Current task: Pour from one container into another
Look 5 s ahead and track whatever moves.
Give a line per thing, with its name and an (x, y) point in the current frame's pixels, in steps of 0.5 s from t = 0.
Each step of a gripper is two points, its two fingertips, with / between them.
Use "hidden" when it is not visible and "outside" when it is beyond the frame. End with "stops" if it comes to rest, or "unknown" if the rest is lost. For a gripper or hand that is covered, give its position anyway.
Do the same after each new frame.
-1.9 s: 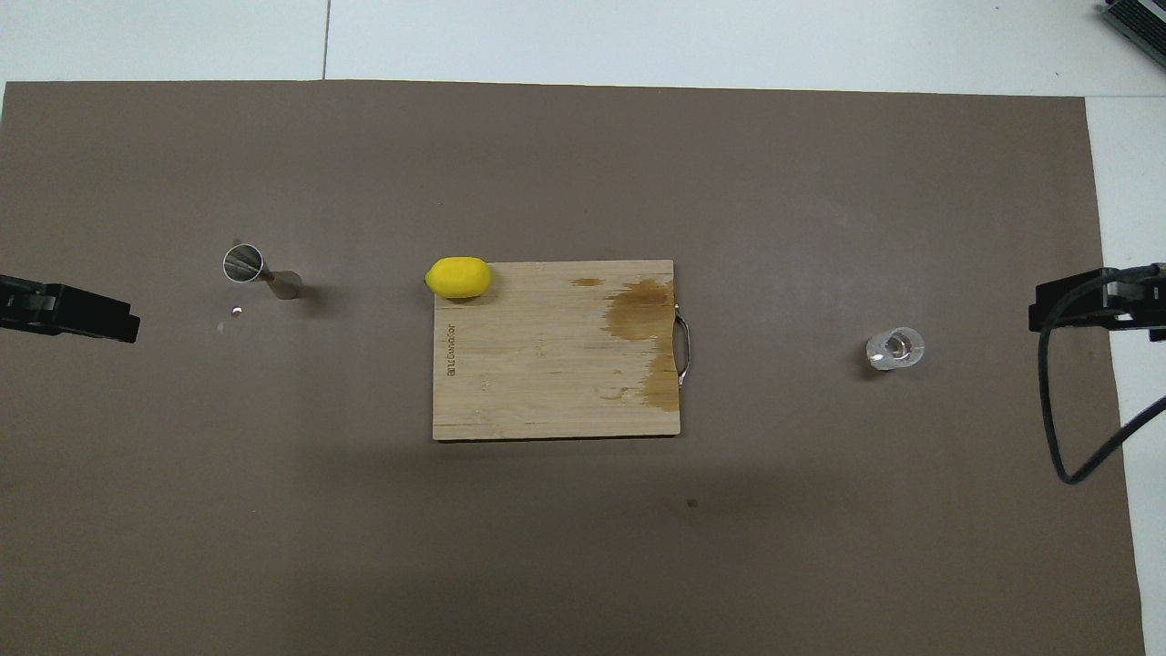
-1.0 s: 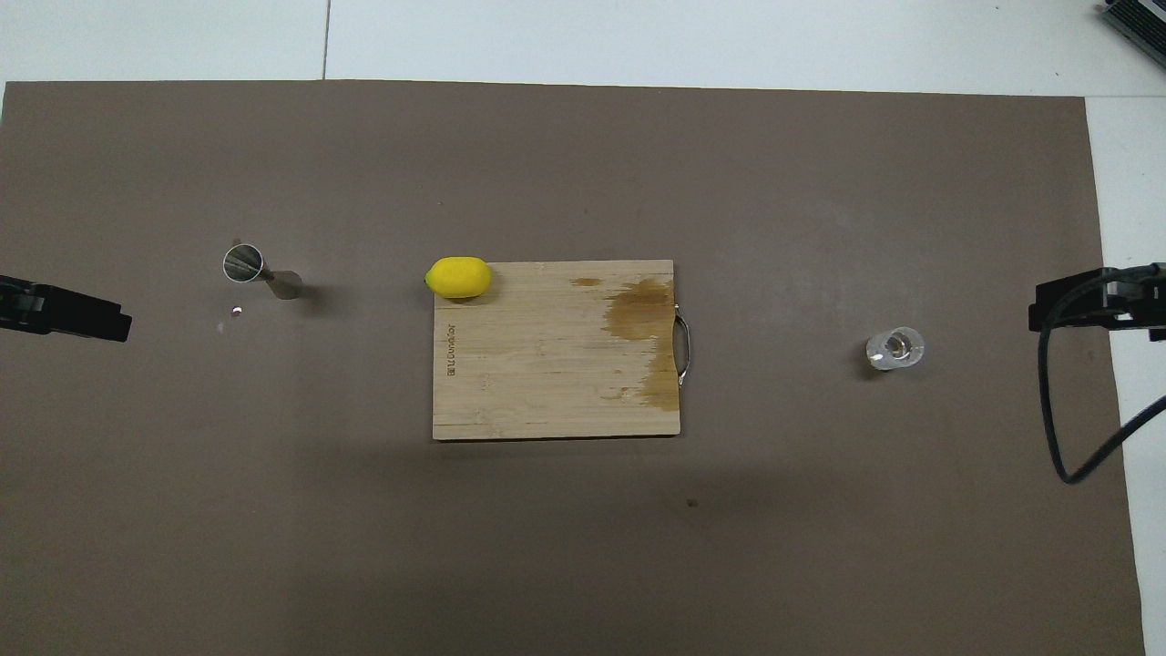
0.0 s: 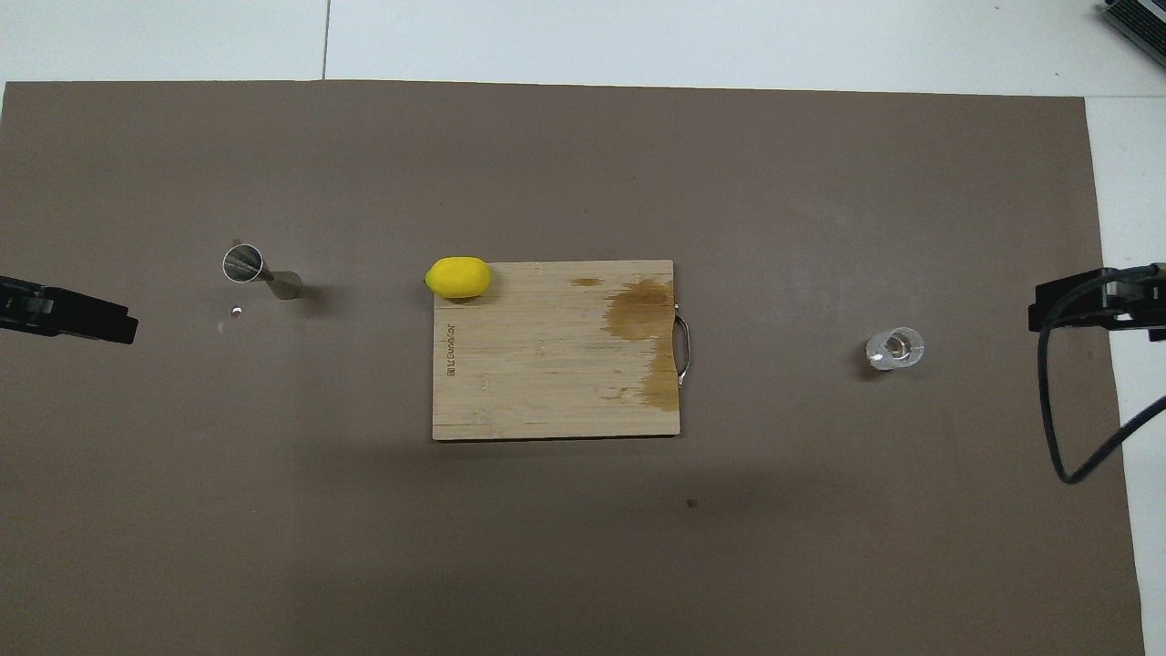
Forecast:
steel jigger: (259, 272) (259, 272) (259, 272) (259, 272) (259, 272) (259, 272) (259, 272) (259, 272) (260, 275) (278, 250) (366, 229)
robot's left gripper: (122, 328)/(20, 314) (135, 307)/(44, 322) (219, 227)/(181, 303) (187, 211)/(197, 291) (176, 240)/(200, 305) (209, 252)/(235, 313) (231, 241)/(260, 300) (233, 241)/(262, 296) (244, 250)/(260, 280) (256, 228)/(272, 260) (355, 200)/(368, 232)

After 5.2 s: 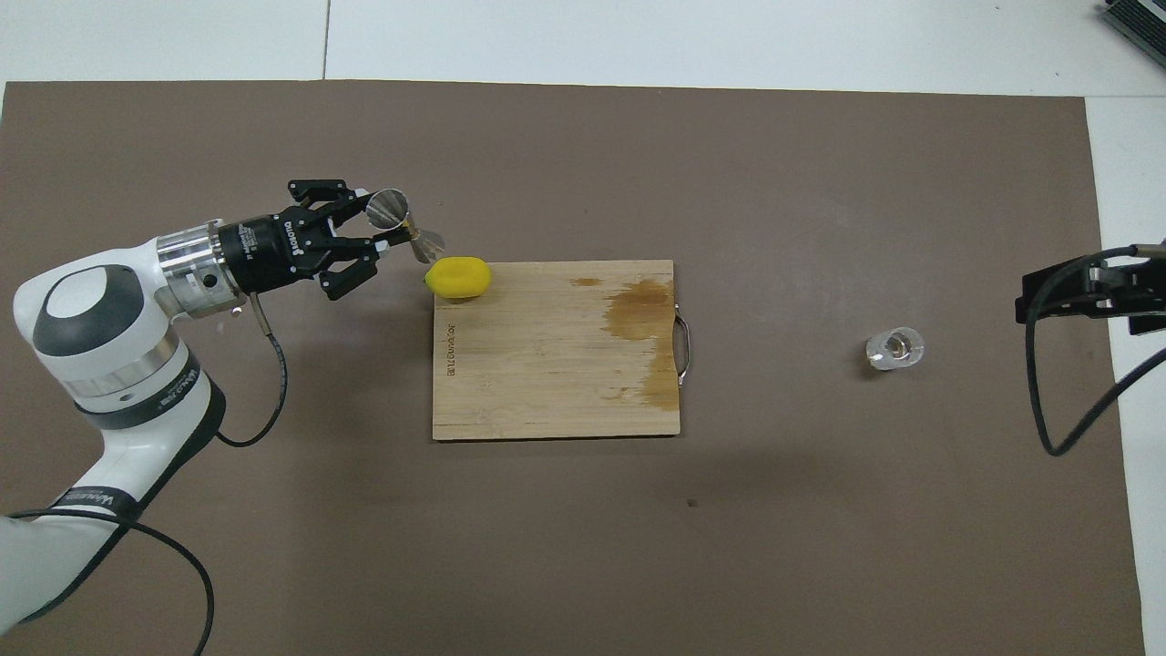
steel jigger: (401, 222) (557, 242) (631, 269) (627, 257) (622, 271) (621, 280) (636, 288) (638, 296) (636, 301) stops
robot's left gripper: (394, 193)/(407, 226) (555, 213)/(573, 244) (627, 245)/(647, 276) (620, 230)/(638, 262) (615, 248)/(632, 279) (616, 254)/(632, 285) (634, 258)/(649, 291) (634, 270)/(649, 303) (632, 276)/(646, 309) stops
robot's right gripper: (1131, 321)/(1025, 310) (1131, 324)/(1024, 314) (1125, 330)/(1019, 318) (1116, 341)/(1013, 316) (1110, 334)/(1009, 305) (1098, 333)/(1000, 297) (1069, 337)/(983, 287) (1026, 347)/(974, 275) (1018, 356)/(992, 281) (986, 359)/(971, 289) (968, 372)/(956, 306)

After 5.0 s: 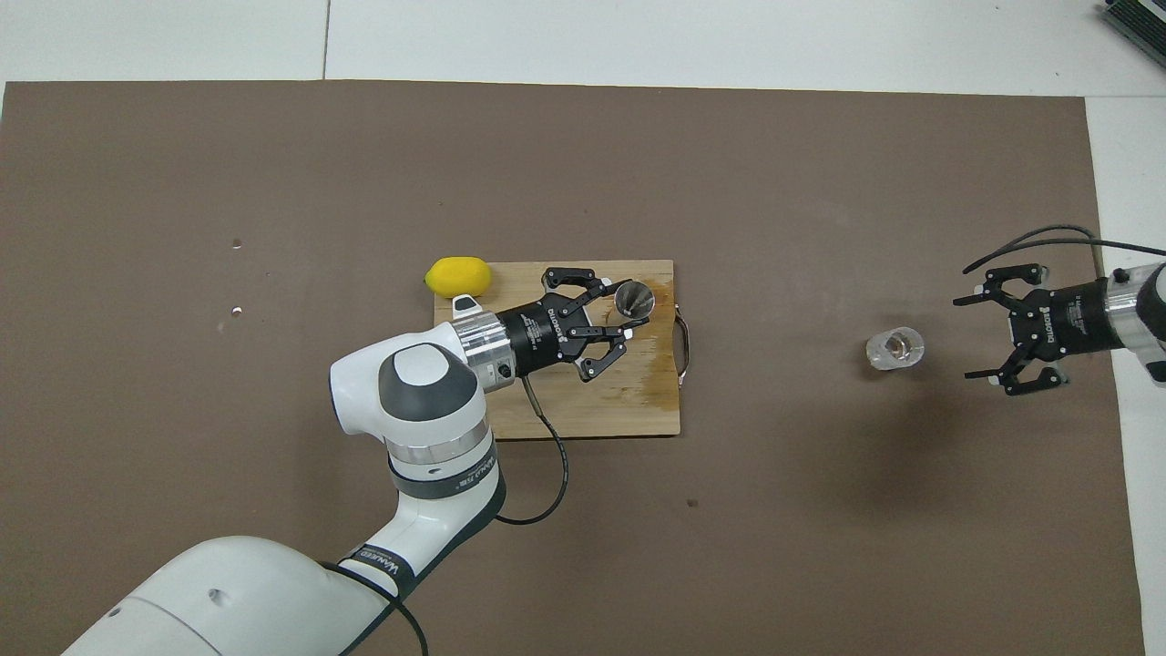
small clear glass: (895, 348) (895, 348) (895, 348) (895, 348) (895, 348) (895, 348) (895, 348) (892, 345) (878, 332) (840, 314) (785, 291)
robot's left gripper: (630, 281)/(644, 313) (611, 264)/(640, 328) (592, 243)/(620, 316) (509, 200)/(530, 279) (430, 149)/(428, 229) (320, 164)/(285, 231) (285, 227)/(208, 252) (194, 301)/(96, 301) (180, 307)/(79, 307) (166, 312)/(64, 309) (165, 315)/(64, 312)
robot's right gripper: (968, 371)/(957, 304) (960, 382)/(947, 320) (943, 375)/(932, 313) (924, 370)/(913, 309) (912, 378)/(900, 317) (904, 377)/(893, 316) (894, 377)/(883, 316) (881, 362)/(875, 328) (877, 354)/(872, 320) (826, 336)/(823, 301) (774, 309)/(774, 274)

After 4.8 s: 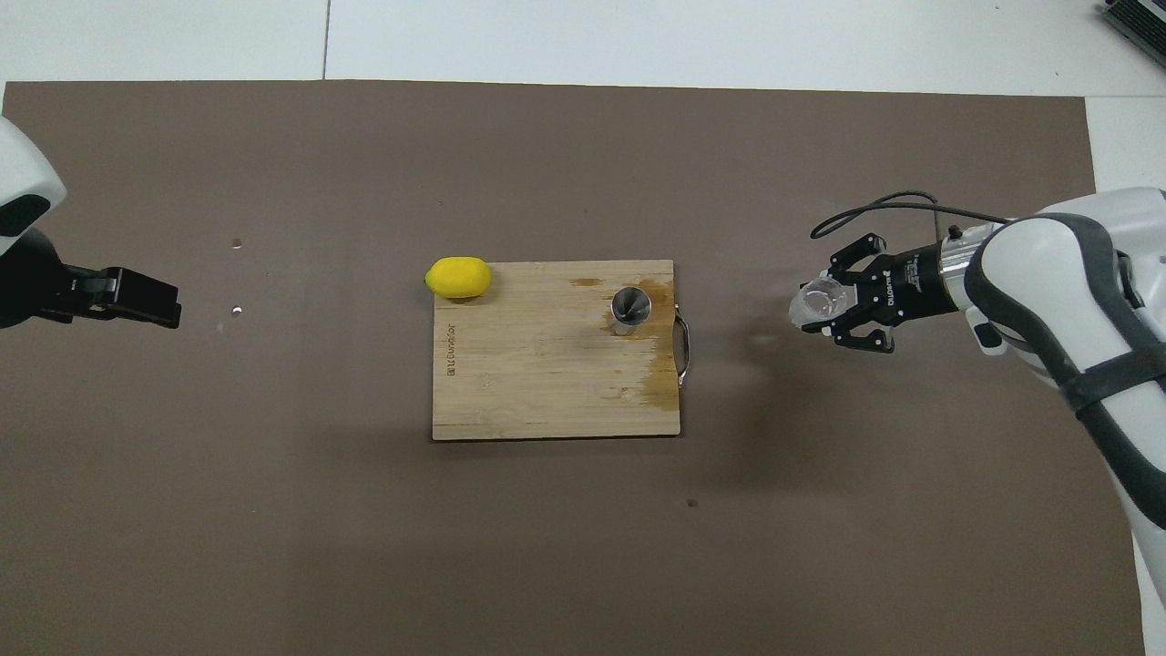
small clear glass: (816, 302) (753, 279) (712, 280) (680, 286) (671, 291) (665, 294) stops
robot's left gripper: (168, 314)/(66, 311) (165, 314)/(63, 313) (159, 314)/(57, 314) (148, 314)/(45, 315) stops
robot's right gripper: (806, 327)/(804, 292) (741, 303)/(741, 266) (700, 301)/(697, 264) (684, 310)/(675, 272) (674, 318)/(662, 282) (685, 308)/(670, 273) (681, 304)/(665, 270) (684, 303)/(666, 269) (677, 299)/(657, 267) stops

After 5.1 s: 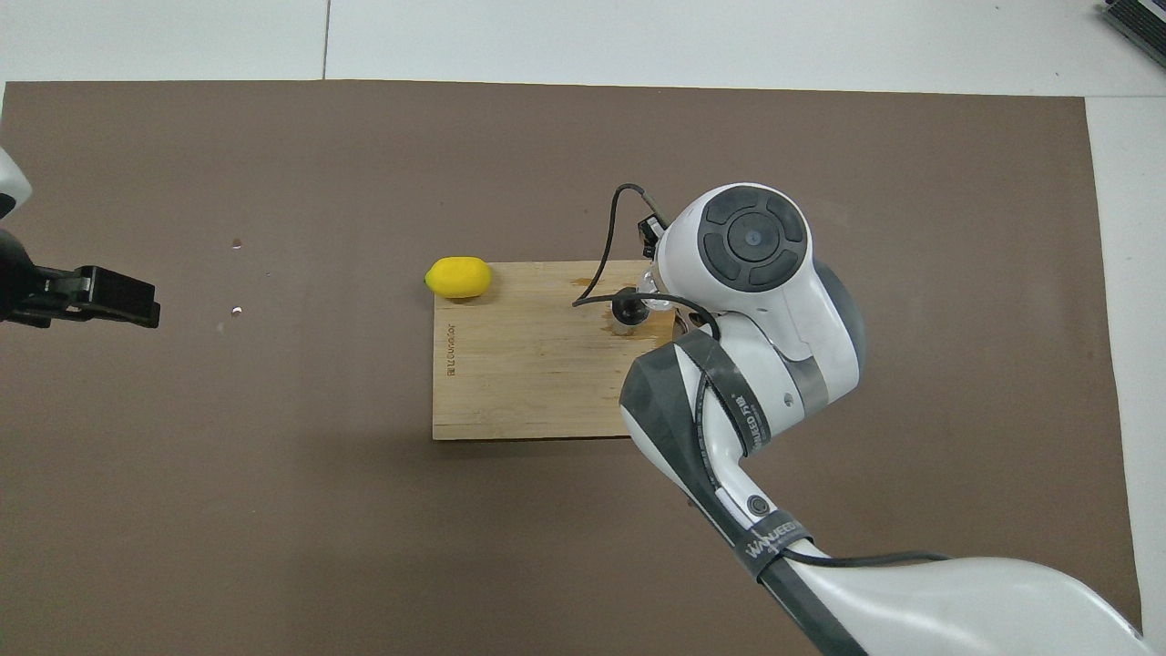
small clear glass: (658, 293) (656, 289) (659, 285) (700, 274) (766, 279) (834, 311) (859, 329) (873, 341) stops
robot's right gripper: (682, 294)/(661, 261) (680, 290)/(660, 257) (678, 291)/(661, 256) (702, 292)/(690, 256) (763, 303)/(755, 268) (823, 329)/(818, 295) (857, 350)/(853, 317) (860, 360)/(857, 326) (879, 361)/(874, 298) (902, 360)/(880, 294) (951, 367)/(891, 318)

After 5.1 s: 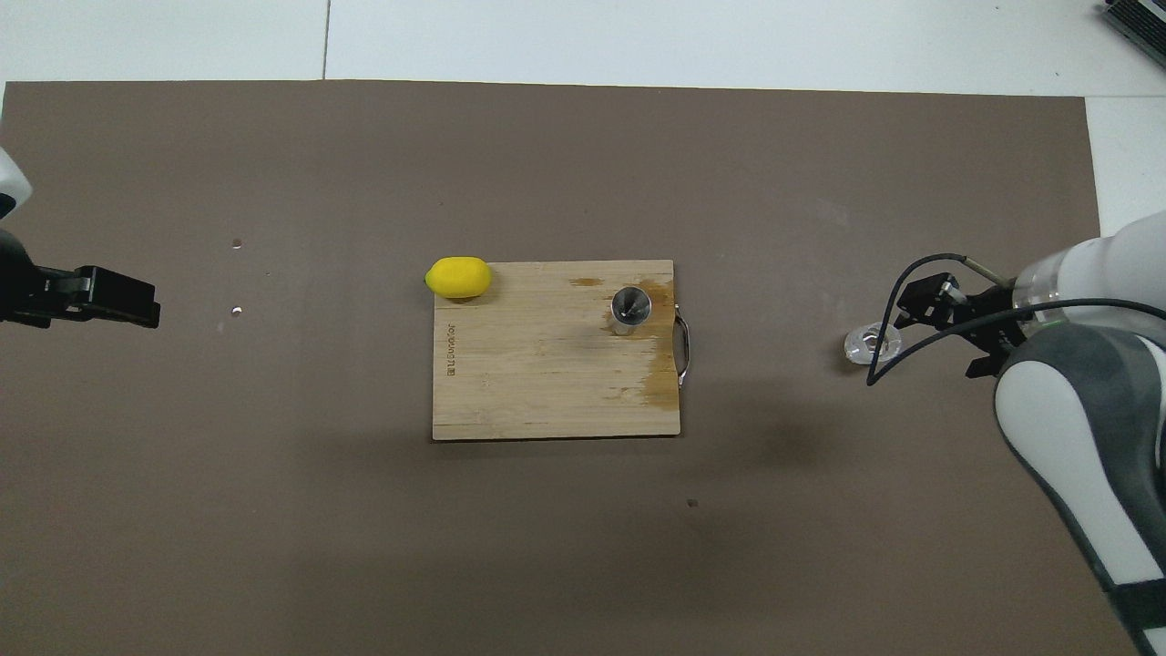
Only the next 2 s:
robot's right gripper: (973, 365)/(905, 321) (1073, 343)/(982, 309) (1095, 340)/(997, 316) (1121, 353)/(1019, 330) (1121, 348)/(1020, 328)

